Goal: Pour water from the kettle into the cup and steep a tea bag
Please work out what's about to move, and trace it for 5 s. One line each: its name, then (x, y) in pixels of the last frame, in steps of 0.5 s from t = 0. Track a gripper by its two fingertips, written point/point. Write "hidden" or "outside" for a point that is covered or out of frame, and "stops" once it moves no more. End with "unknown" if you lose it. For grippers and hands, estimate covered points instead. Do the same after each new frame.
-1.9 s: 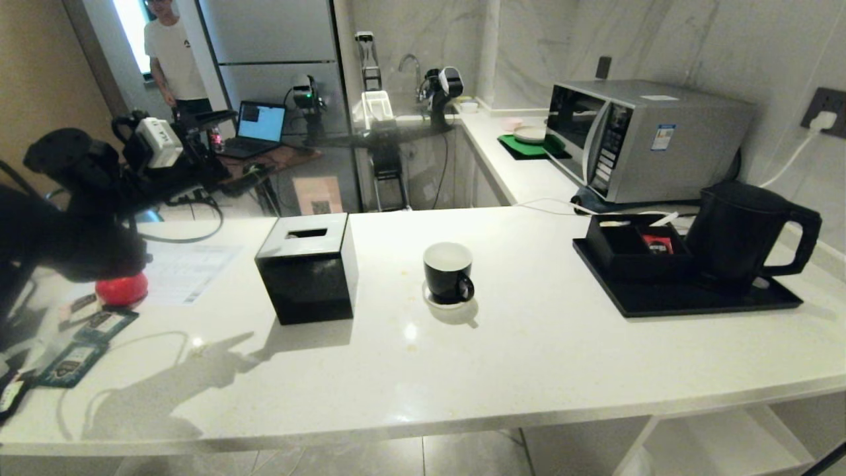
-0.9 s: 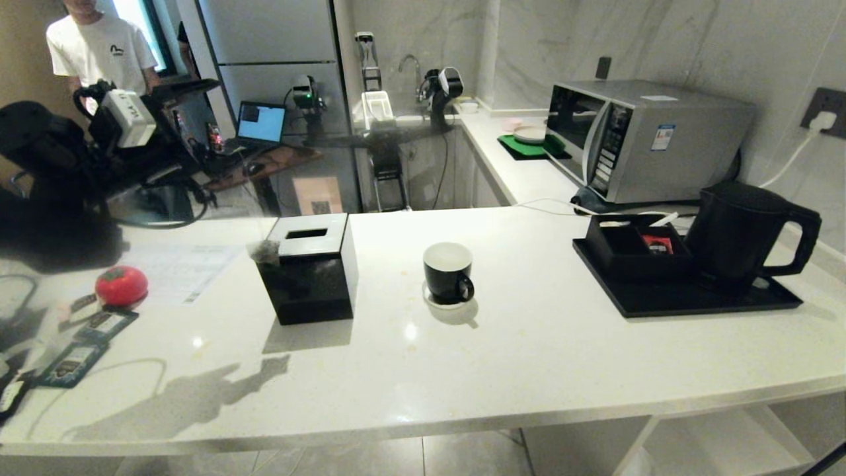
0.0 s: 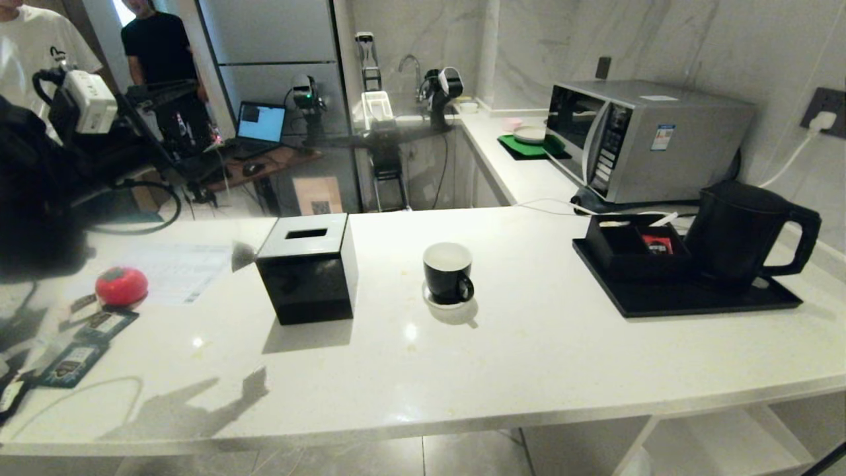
pyramid tea bag: (242, 255) (258, 232) (238, 242) (231, 247) (232, 242) (221, 240) (200, 256) (175, 282) (198, 289) (185, 315) (222, 291)
robot's left gripper: (198, 83)/(244, 135) (199, 73)/(241, 121) (208, 77)/(237, 124) (207, 90)/(227, 132) (197, 102)/(211, 130) (190, 91)/(204, 119) (176, 73)/(191, 104) (176, 86)/(188, 119) (188, 93)/(195, 121) (191, 111)/(195, 141) (195, 107)/(196, 137)

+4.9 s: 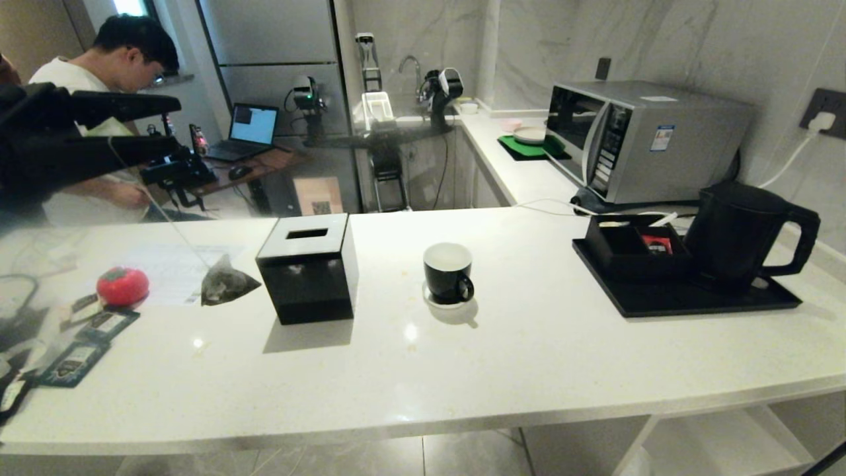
pyramid tea bag: (225, 283) (216, 313) (203, 317) (224, 313) (270, 304) (298, 303) (301, 313) (300, 322) (303, 324) (309, 327) (316, 331)
robot's left gripper: (191, 108)/(193, 138) (210, 107)/(209, 139) (216, 112)/(214, 137) (238, 119)/(238, 144) (281, 132)/(288, 157) (291, 137)/(302, 162) (296, 138)/(308, 164) (311, 137)/(328, 164) (317, 138)/(336, 165) (319, 142)/(338, 169) (312, 164)/(331, 192)
robot's right gripper: outside outside (810, 227)/(811, 226) (639, 176)/(640, 176) (510, 180)/(511, 179) (420, 200)/(421, 199) (363, 219)/(364, 218) (331, 232)/(332, 231) (296, 251)/(297, 249) (282, 243)/(284, 241) (278, 214)/(280, 212)

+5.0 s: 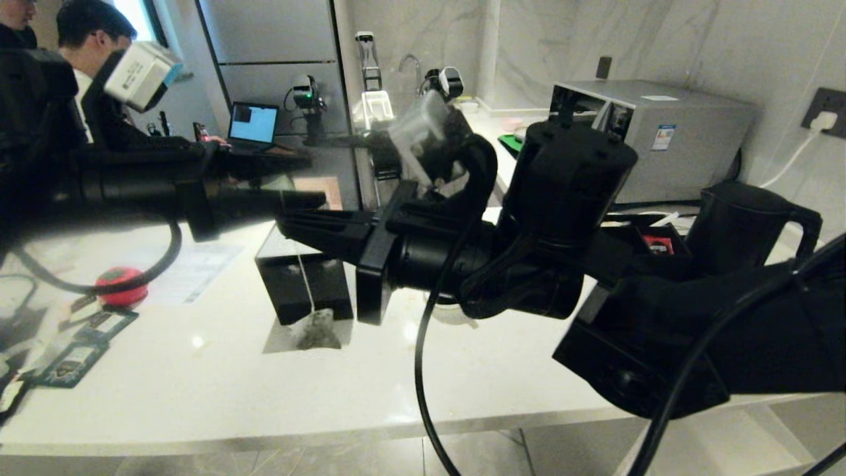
pyramid tea bag: (316, 331) (312, 324) (308, 317) (304, 311) (307, 309) (310, 307) (322, 338) (326, 331) (315, 329) (324, 359) (327, 329)
robot's left gripper: (312, 164)/(331, 192) (310, 167)/(329, 195) (306, 146)/(325, 174) (304, 141)/(322, 170) (313, 145)/(331, 175) (313, 149)/(332, 179) (316, 161)/(334, 192) (319, 171)/(338, 202) (320, 188)/(338, 222) (316, 185)/(335, 217) (315, 162)/(335, 192)
robot's right gripper: (278, 214)/(280, 212) (279, 211)/(281, 209) (291, 241)/(292, 240) (299, 263)/(300, 261) (303, 257)/(304, 256) (313, 252)/(314, 250) (309, 241)/(310, 240) (308, 234)/(310, 232) (302, 208)/(303, 207) (304, 206)/(305, 205) (306, 230)/(307, 228)

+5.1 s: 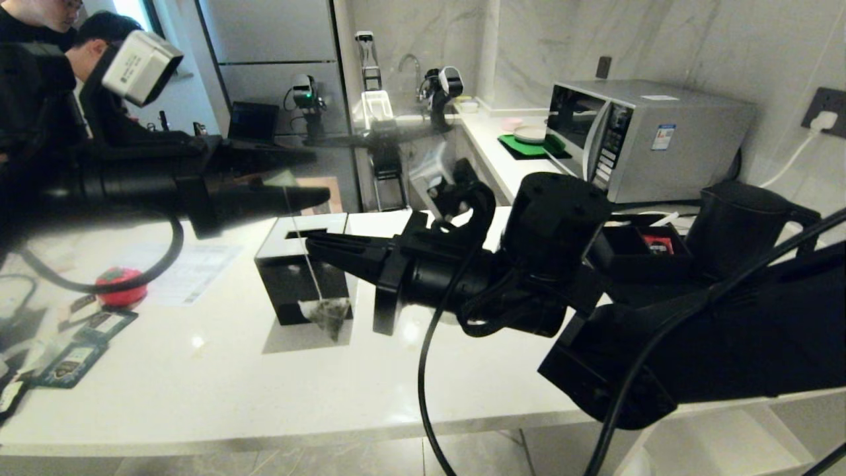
pyramid tea bag: (326, 316) (320, 323) (314, 331) (307, 347) (348, 392) (360, 405) stops
robot's left gripper: (317, 159)/(336, 188) (317, 152)/(336, 181) (321, 161)/(341, 189) (326, 167)/(346, 195) (327, 177)/(346, 206) (323, 184)/(342, 215) (305, 178)/(337, 205) (262, 184)/(306, 207) (246, 231)/(275, 250) (242, 256)/(243, 257) (223, 268)/(224, 269)
robot's right gripper: (305, 237)/(307, 235) (302, 258)/(303, 256) (282, 244)/(283, 242) (280, 222)/(282, 220) (280, 209)/(282, 208) (283, 210)/(285, 208) (334, 191)/(336, 190) (421, 187)/(422, 186) (484, 194)/(486, 193) (565, 204)/(566, 204) (706, 229)/(708, 228)

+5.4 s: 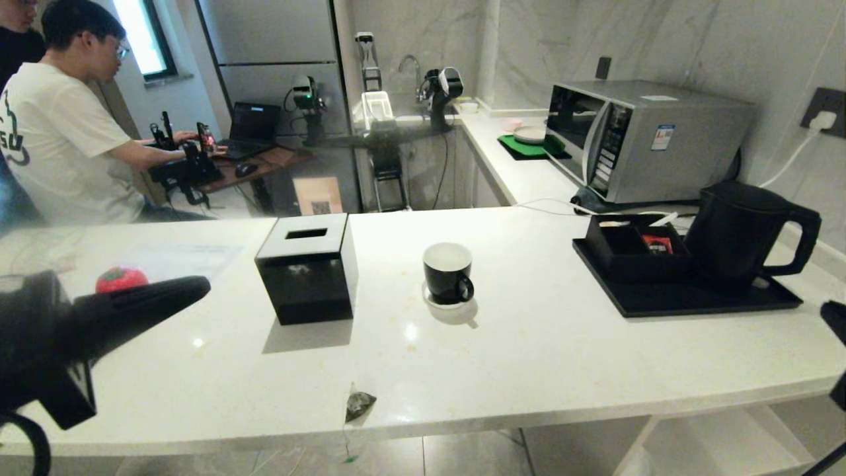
robot's left gripper: (213, 282)/(214, 283) (204, 302)/(205, 303) (232, 377)/(233, 379) (259, 442)/(260, 444) (290, 426)/(291, 427) (337, 381)/(338, 382) (352, 381)/(356, 385) (341, 359)/(369, 386) (323, 380)/(362, 419) (329, 386)/(371, 431) (333, 387)/(376, 432)
robot's right gripper: (824, 307)/(826, 307) outside outside stops

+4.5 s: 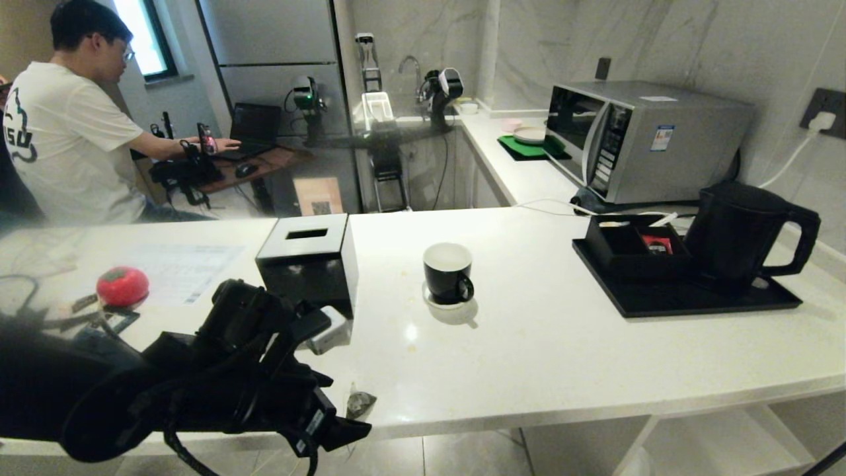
pyramid tea bag: (360, 405) (360, 405) (360, 405) (360, 404) (361, 402) (366, 397) (372, 368) (381, 322) (383, 251) (357, 188) (337, 167)
robot's left gripper: (328, 387)/(370, 431) (333, 387)/(376, 432) (336, 384)/(380, 428) (338, 389)/(379, 431) (356, 401)/(364, 409) (358, 403)/(359, 404) (367, 372)/(368, 373) (376, 324)/(377, 325) (380, 253)/(381, 254) (352, 190)/(354, 190) (326, 156)/(327, 156)

